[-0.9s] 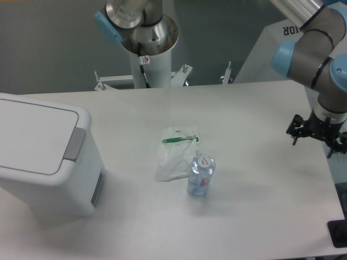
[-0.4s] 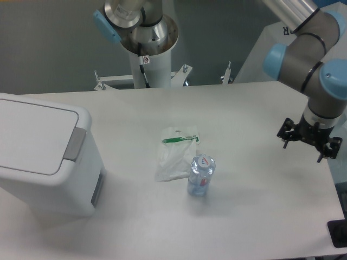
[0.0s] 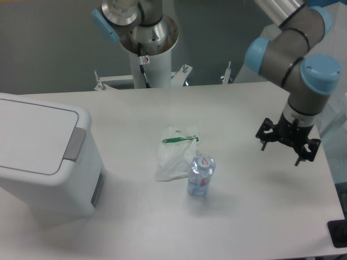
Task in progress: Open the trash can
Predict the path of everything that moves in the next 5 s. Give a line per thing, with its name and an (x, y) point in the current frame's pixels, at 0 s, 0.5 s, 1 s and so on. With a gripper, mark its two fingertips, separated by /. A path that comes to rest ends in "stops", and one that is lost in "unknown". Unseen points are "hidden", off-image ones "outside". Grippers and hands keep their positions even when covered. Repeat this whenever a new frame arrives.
gripper: (294, 164)/(263, 150) (271, 156)/(239, 143) (236, 150)/(198, 141) (181, 156)/(140, 144) (133, 161)/(92, 146) (112, 153)/(74, 136) (112, 158)/(74, 142) (114, 165)/(76, 149) (114, 164)/(76, 148) (157, 160)/(115, 146) (256, 154)/(217, 145)

